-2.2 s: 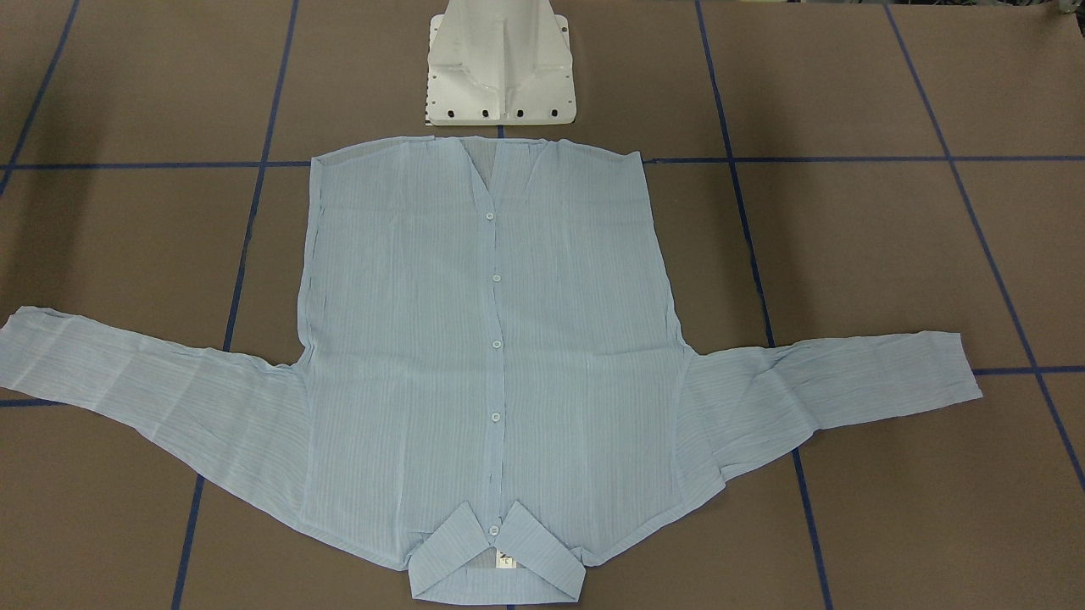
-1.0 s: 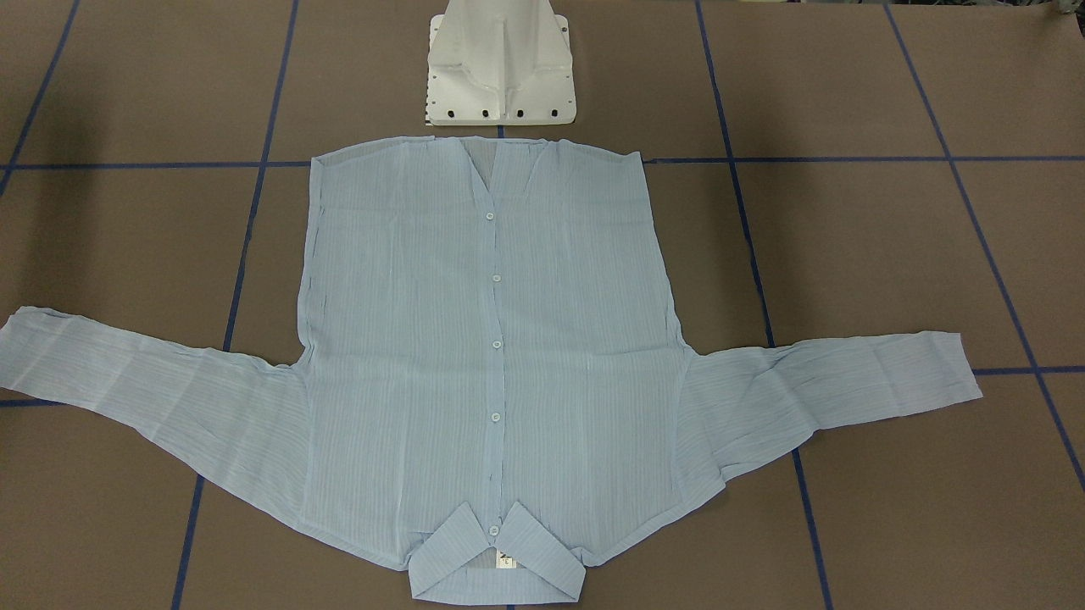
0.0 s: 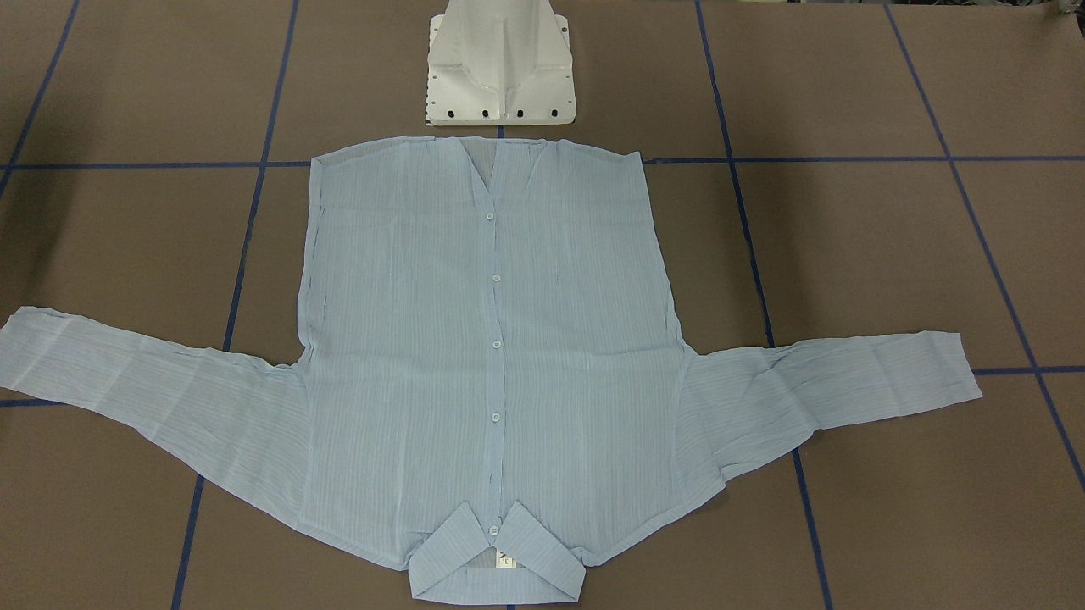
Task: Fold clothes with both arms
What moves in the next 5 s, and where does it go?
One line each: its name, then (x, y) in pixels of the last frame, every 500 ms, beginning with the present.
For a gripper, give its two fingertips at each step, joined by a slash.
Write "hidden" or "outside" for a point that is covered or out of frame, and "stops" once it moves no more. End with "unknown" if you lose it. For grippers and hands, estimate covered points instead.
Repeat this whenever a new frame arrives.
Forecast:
light blue button-up shirt: (487, 364) (487, 364) (487, 364) (487, 364) (487, 364) (489, 364) (490, 364) (505, 364) (518, 365) (528, 366) (535, 366)
robot's right gripper: outside outside outside outside outside outside outside (57, 365)/(57, 365) (277, 363)/(277, 363) (446, 387)/(446, 387) (521, 395)/(521, 395)

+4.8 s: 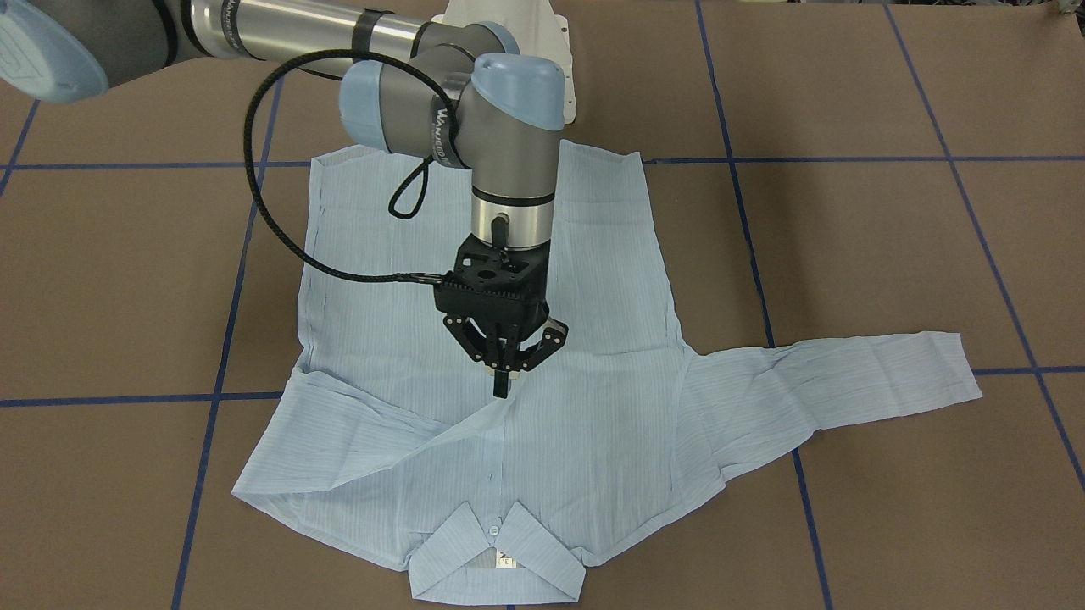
robot's left gripper: outside outside outside outside outside outside outside (1076, 305)/(1013, 284) (1001, 336)/(960, 326) (970, 348)/(944, 343) (964, 344)/(938, 339)
robot's right gripper: (500, 394)/(500, 394) (549, 384)/(549, 384) (585, 360)/(585, 360) (585, 373)/(574, 371) (633, 373)/(569, 363) (580, 400)/(502, 392) (407, 386)/(322, 390) (179, 335)/(85, 354) (82, 306)/outside (76, 303)/outside (72, 300)/outside

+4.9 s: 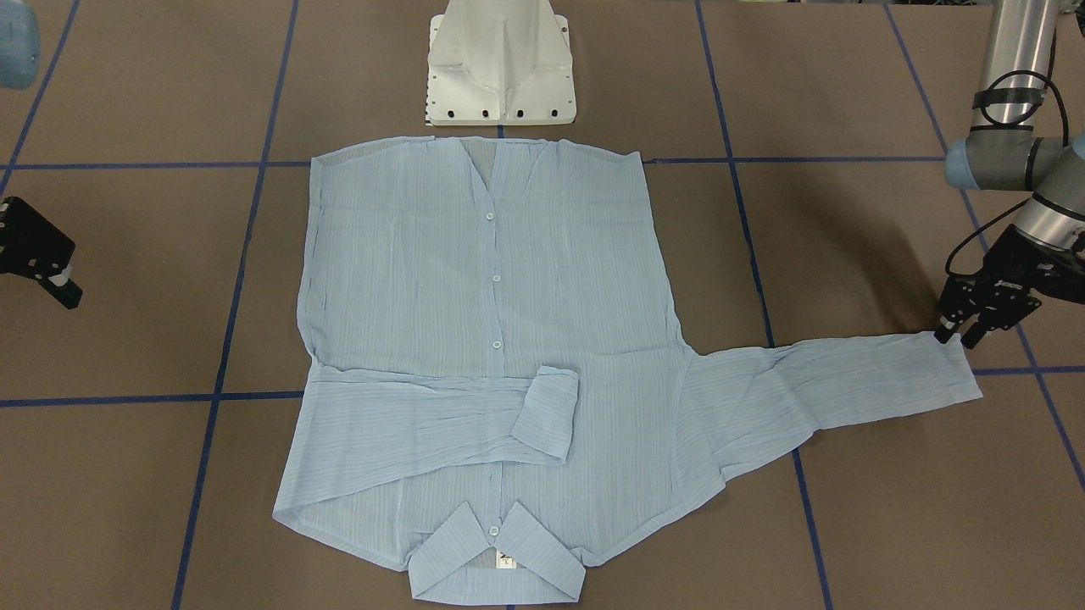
light blue button-up shirt: (539, 364) (539, 364) (539, 364) (539, 364) (539, 364) (531, 364) (518, 364) (506, 364) (498, 363) stops
robot's left gripper: (963, 345)/(938, 340) (965, 342)/(940, 337) (964, 342)/(940, 337) (952, 340)/(946, 339) (930, 332)/(930, 332) (884, 337)/(884, 337) (738, 373)/(737, 372) (540, 350)/(540, 350) (468, 336)/(468, 336) (437, 330)/(437, 330) (425, 322)/(411, 317)

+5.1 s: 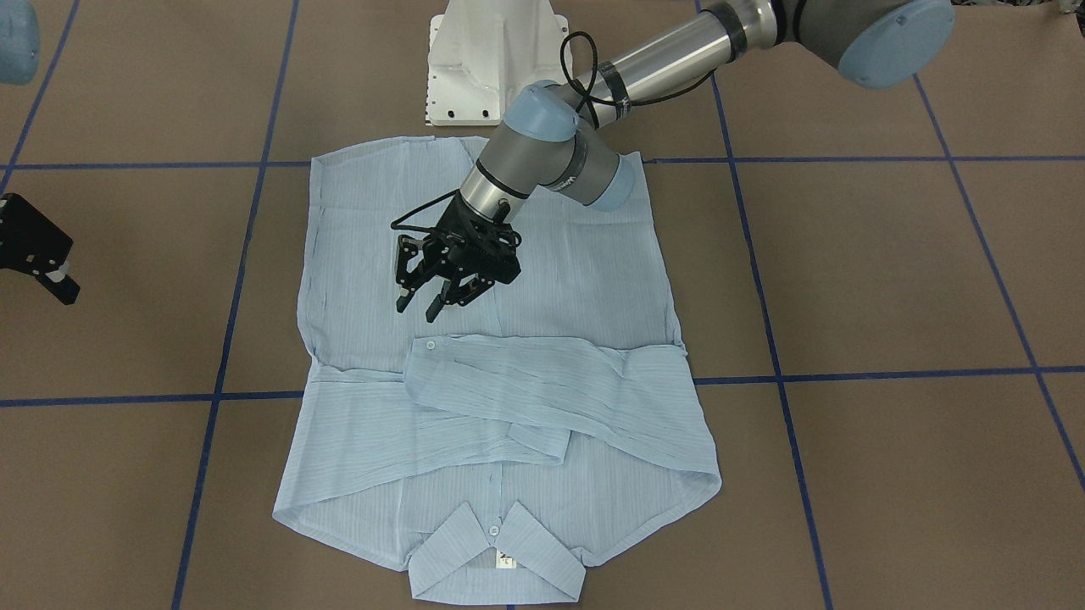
robot's left gripper: (427, 320)/(402, 311) (454, 315)/(398, 294) (549, 270)/(492, 246) (642, 217)/(587, 195) (678, 185)/(628, 171) (657, 165)/(620, 158) (644, 166)/(634, 165) (635, 165)/(626, 163) (626, 166)/(621, 165) stops
robot's right gripper: (72, 298)/outside (106, 296)/(16, 312) (266, 272)/(191, 275) (326, 214)/(262, 213) (326, 182)/(267, 184) (324, 181)/(265, 183) (325, 181)/(266, 183) (325, 181)/(267, 183) (325, 182)/(267, 184) (326, 186)/(269, 190) (324, 179)/(274, 182)

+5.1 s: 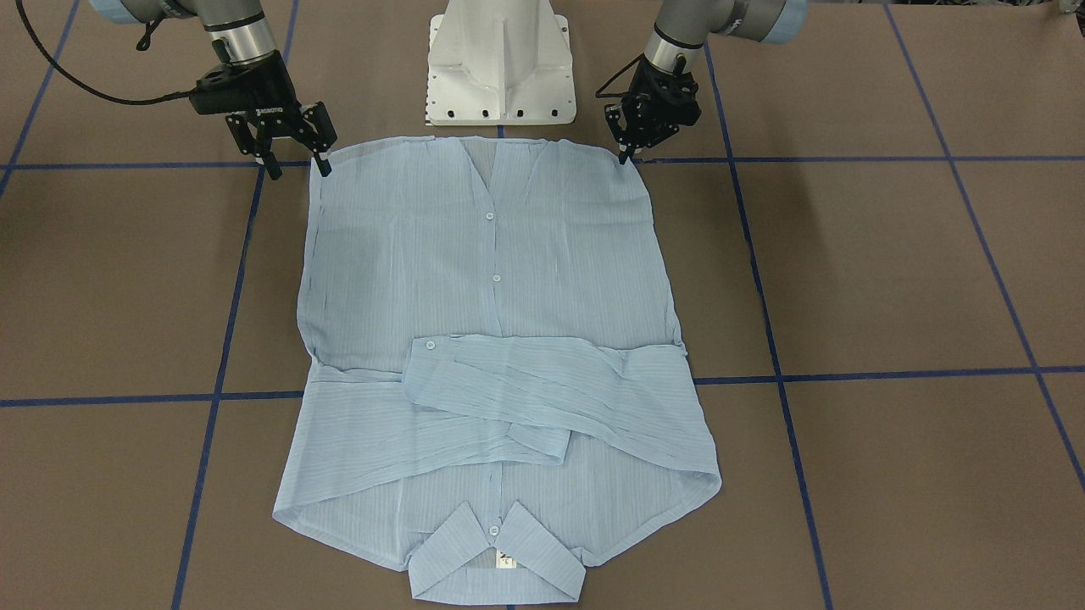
light blue button-up shirt: (495, 363) (495, 363) (495, 363) (495, 363) (495, 363) (495, 363) (495, 363) (495, 363) (494, 339) (494, 311) (494, 309)
robot's left gripper: (623, 166)/(623, 166) (623, 168)/(623, 168) (623, 169)/(623, 169) (623, 169)/(623, 169) (624, 169)/(623, 169) (624, 170)/(624, 170) (624, 171)/(624, 171) (622, 163)/(622, 163) (630, 103)/(630, 103) (637, 58)/(636, 58) (646, 158)/(645, 158)
robot's right gripper: (327, 176)/(279, 179) (321, 170)/(292, 169) (323, 164)/(297, 163) (324, 165)/(300, 164) (323, 167)/(301, 167) (330, 168)/(312, 167) (330, 168)/(330, 168) (327, 163)/(326, 163) (323, 112)/(322, 112) (325, 65)/(325, 65) (332, 133)/(331, 133)

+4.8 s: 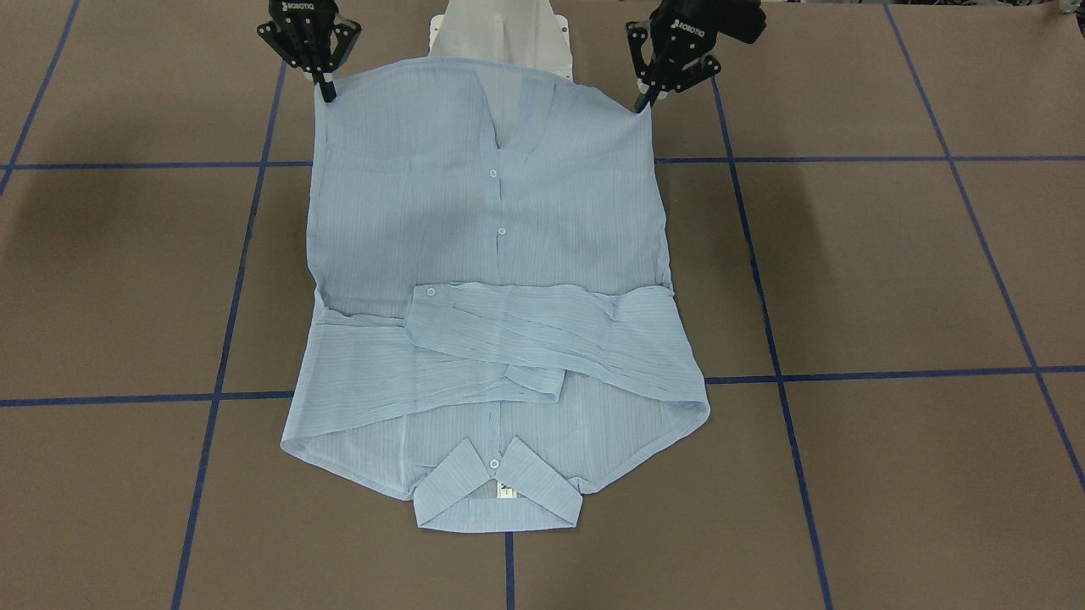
light blue button-up shirt: (493, 293) (495, 335) (496, 376) stops
robot's left gripper: (640, 112)/(639, 112) (668, 216)/(667, 216) (676, 320)/(676, 320) (685, 390)/(685, 390) (690, 400)/(690, 400) (692, 409)/(691, 408) (710, 407)/(673, 396) (750, 365)/(687, 343) (711, 316)/(655, 298) (679, 299)/(639, 288) (654, 291)/(653, 291)
robot's right gripper: (329, 101)/(329, 101) (324, 189)/(324, 189) (299, 288)/(299, 288) (290, 383)/(290, 383) (284, 406)/(283, 406) (287, 412)/(287, 412) (290, 421)/(242, 415) (285, 401)/(210, 396) (280, 379)/(204, 376) stops

